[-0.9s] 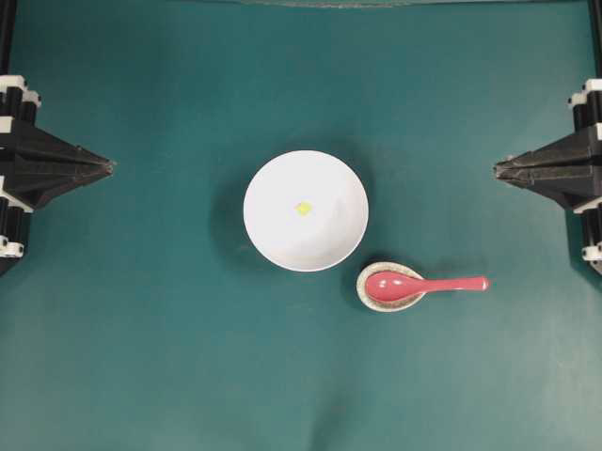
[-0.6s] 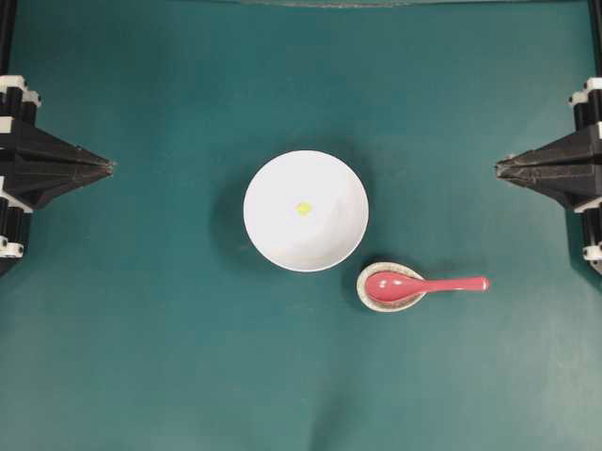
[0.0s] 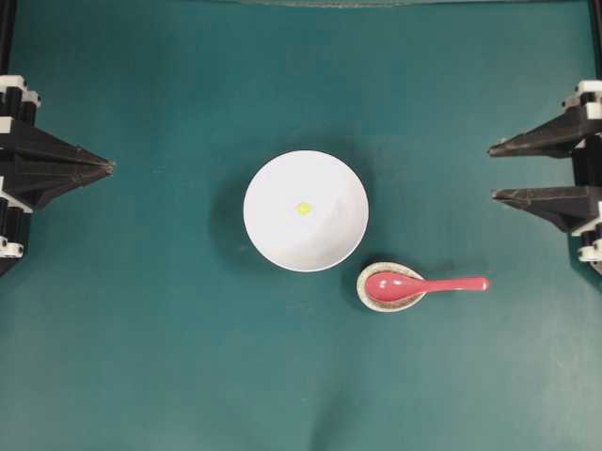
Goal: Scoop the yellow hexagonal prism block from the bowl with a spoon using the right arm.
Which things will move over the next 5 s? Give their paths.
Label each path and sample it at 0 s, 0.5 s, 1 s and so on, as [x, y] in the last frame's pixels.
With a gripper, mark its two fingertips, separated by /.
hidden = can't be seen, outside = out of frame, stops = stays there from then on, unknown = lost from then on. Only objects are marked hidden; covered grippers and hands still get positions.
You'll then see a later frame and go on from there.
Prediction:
red spoon: [423, 286] [423, 286] [423, 286] [423, 286] [423, 286] [423, 286] [423, 287] [422, 285] [406, 256] [379, 217] [357, 201]
right gripper: [489, 151]/[493, 195] [453, 198]/[458, 235] [430, 239]/[433, 272] [430, 253]/[432, 285] [430, 267]/[432, 298] [430, 273]/[432, 299] [430, 277]/[432, 295] [429, 274]/[432, 293] [414, 244]/[415, 263] [390, 204]/[388, 223] [368, 186]/[366, 205]

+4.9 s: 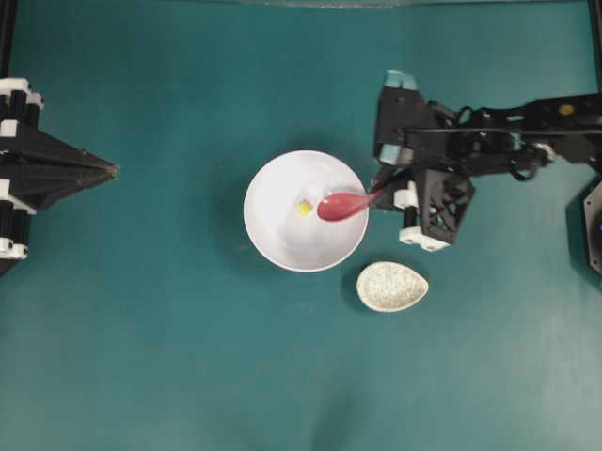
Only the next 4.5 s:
red spoon: [359, 201] [348, 202] [335, 202] [318, 205] [306, 205] [305, 196] [314, 178] [336, 170] [352, 166] [352, 166]
yellow hexagonal prism block: [304, 209] [298, 211] [290, 212] [274, 210] [264, 206] [263, 197] [269, 179] [294, 170] [312, 166] [312, 166]
right gripper: [371, 186]/[369, 205] [357, 188]/[355, 206] [342, 189]/[340, 207] [324, 192]/[322, 210] [312, 192]/[310, 210] [311, 184]/[309, 202] [322, 167]/[321, 186] [346, 159]/[345, 179] [363, 155]/[362, 177] [363, 155]/[362, 177]

